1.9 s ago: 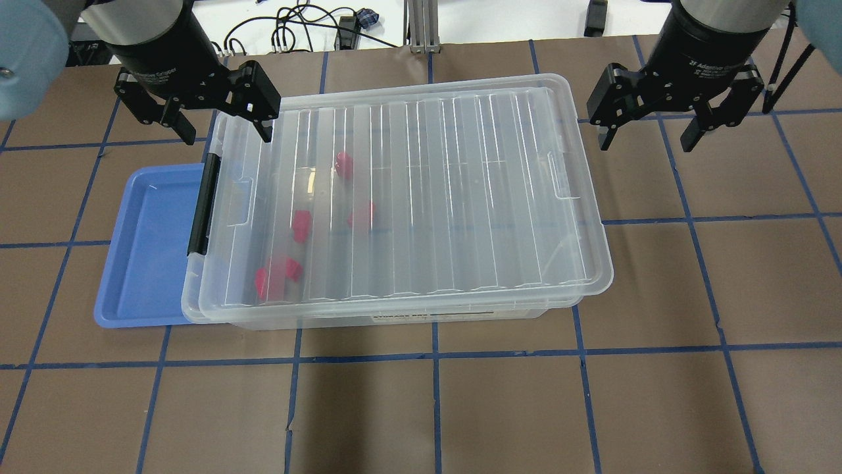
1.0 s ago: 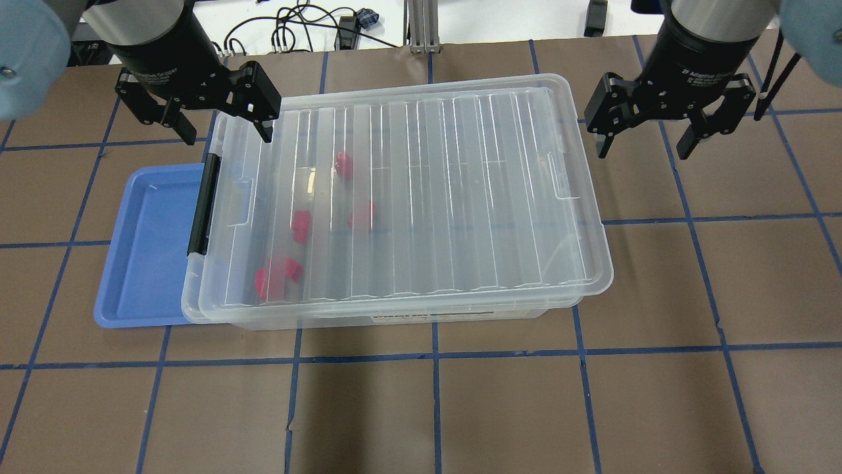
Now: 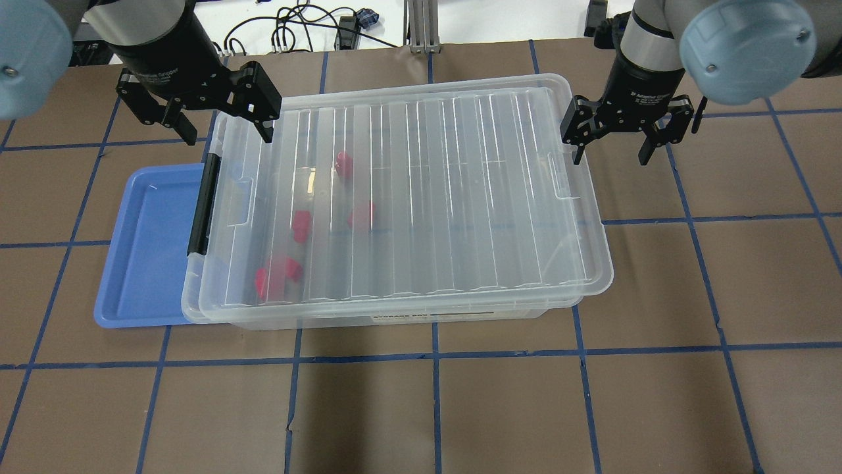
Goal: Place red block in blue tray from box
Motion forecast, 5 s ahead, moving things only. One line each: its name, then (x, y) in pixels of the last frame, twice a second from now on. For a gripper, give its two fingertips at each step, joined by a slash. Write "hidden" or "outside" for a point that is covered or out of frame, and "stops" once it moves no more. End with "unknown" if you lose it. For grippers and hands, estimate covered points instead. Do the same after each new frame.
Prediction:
clear plastic lid: (399, 194) (399, 194) (399, 194) (418, 193) (455, 191) (488, 188) (515, 187) (533, 187) (537, 187) stops
robot's left gripper: (198, 140)/(268, 136) (198, 140)/(268, 137) (198, 140)/(268, 137) (197, 140)/(267, 137) (196, 139)/(266, 135) (190, 130)/(261, 127) (198, 133)/(267, 130) (246, 155)/(303, 153) (267, 190)/(318, 189) (268, 202)/(318, 200) (275, 211)/(323, 209)
robot's right gripper: (579, 158)/(640, 159) (572, 158)/(630, 159) (570, 158)/(626, 159) (589, 158)/(645, 161) (623, 156)/(681, 158) (653, 155)/(712, 156) (685, 155)/(743, 154) (702, 157)/(760, 154) (710, 159)/(769, 154) (719, 144)/(780, 139) (739, 128)/(808, 124)

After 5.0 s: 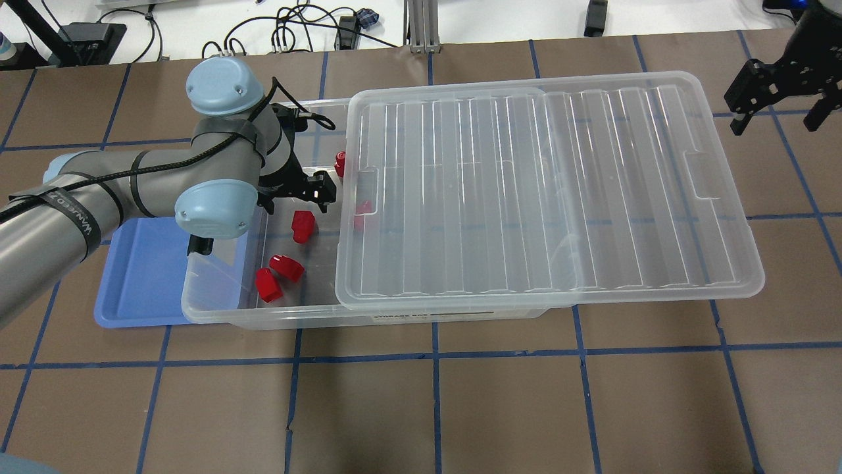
red block: (303, 225) (303, 225) (303, 225) (303, 225) (303, 225) (299, 207) (280, 187) (225, 171) (167, 177) (139, 198) (147, 220)
robot's left gripper: (274, 209)/(323, 207) (281, 220)/(327, 220) (283, 224)/(327, 226) (279, 225)/(319, 226) (292, 228)/(318, 228) (294, 206)/(311, 207) (274, 185)/(293, 185) (223, 163)/(245, 163) (152, 176)/(172, 172) (121, 202)/(138, 199) (135, 228)/(151, 226)
robot's right gripper: (737, 129)/(806, 125) (746, 119)/(821, 114) (738, 117)/(810, 115) (742, 122)/(815, 120) (742, 123)/(815, 121) (742, 123)/(816, 121) (742, 123)/(816, 121) (742, 125)/(816, 123) (739, 136)/(812, 135) (737, 140)/(809, 139) (735, 141)/(807, 140)

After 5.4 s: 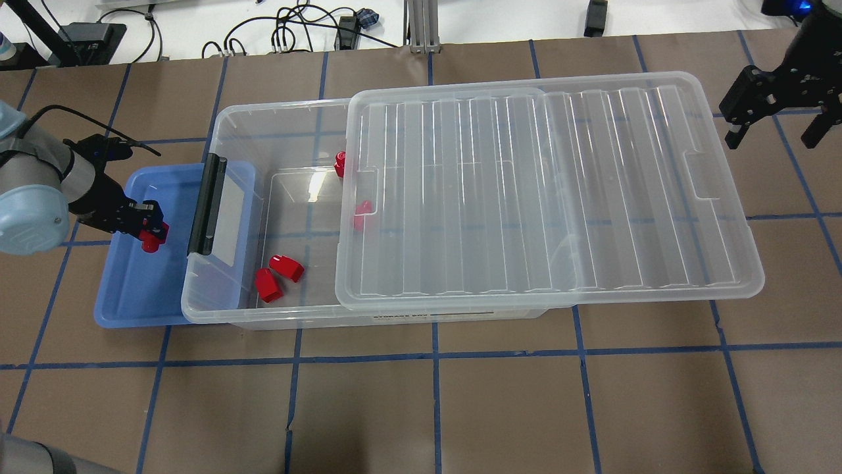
clear plastic lid: (542, 187) (542, 187) (542, 187) (542, 187) (542, 187) (542, 187) (537, 187) (507, 188) (464, 191) (428, 193) (413, 194)
red block: (153, 236) (170, 220) (188, 225) stops
robot's left gripper: (147, 235)/(163, 234) (161, 214)/(181, 215) (131, 201)/(177, 204) (121, 171)/(177, 173) (176, 135)/(241, 139) (189, 140)/(255, 139) (170, 145)/(239, 140) (172, 133)/(241, 128) (179, 152)/(247, 147) (175, 158)/(242, 152) (176, 159)/(243, 153)
robot's right gripper: (734, 142)/(805, 141) (729, 147)/(799, 146) (731, 133)/(801, 131) (743, 131)/(813, 130) (762, 143)/(829, 145) (743, 171)/(807, 174) (735, 174)/(798, 177) (703, 171)/(765, 172) (657, 169)/(717, 169) (617, 174)/(676, 173) (606, 177)/(665, 176)

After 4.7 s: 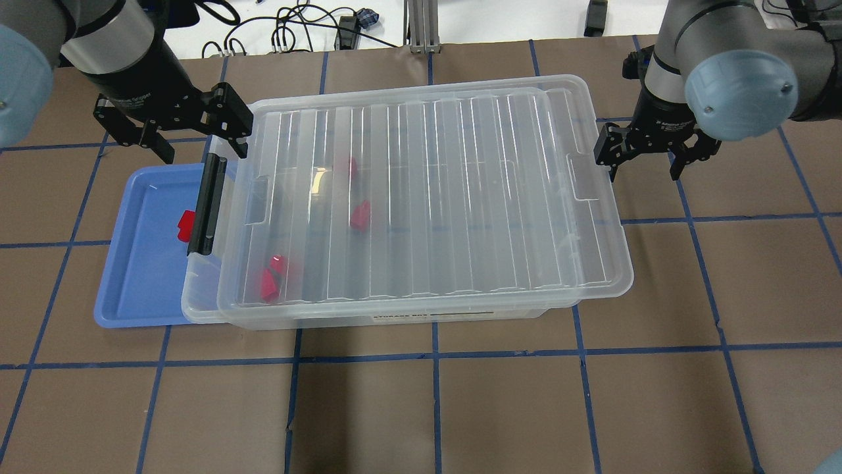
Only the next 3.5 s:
clear plastic lid: (420, 194) (409, 195) (405, 195) stops
robot's right gripper: (613, 176)/(672, 174) (603, 178)/(661, 176) (600, 177)/(658, 176) (597, 177)/(655, 176) (596, 177)/(653, 176) (597, 176)/(655, 175) (618, 142)/(680, 142) (616, 144)/(686, 155)

